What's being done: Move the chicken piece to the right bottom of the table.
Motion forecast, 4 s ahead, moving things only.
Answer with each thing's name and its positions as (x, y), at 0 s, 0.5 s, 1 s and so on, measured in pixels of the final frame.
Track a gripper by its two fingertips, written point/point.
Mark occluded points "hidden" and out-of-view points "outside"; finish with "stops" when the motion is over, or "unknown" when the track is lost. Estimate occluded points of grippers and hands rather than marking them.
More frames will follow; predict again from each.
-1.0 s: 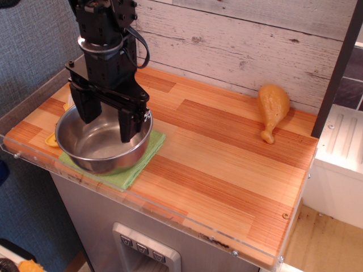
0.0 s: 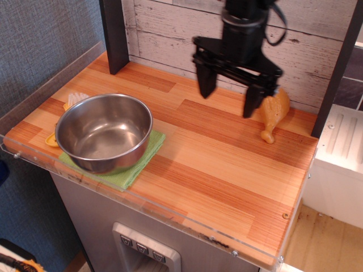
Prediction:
orange toy chicken drumstick: (273, 109) (273, 109) (273, 109) (279, 109) (282, 110) (276, 163) (269, 177) (272, 179) (275, 181)
black robot gripper: (205, 97)/(246, 117) (237, 110)/(278, 125) (253, 129)/(291, 141) (261, 132)/(283, 140) (259, 138)/(277, 147) (249, 189)/(268, 201) (239, 202)/(258, 215) (232, 188)/(271, 213) (179, 150)/(226, 174)

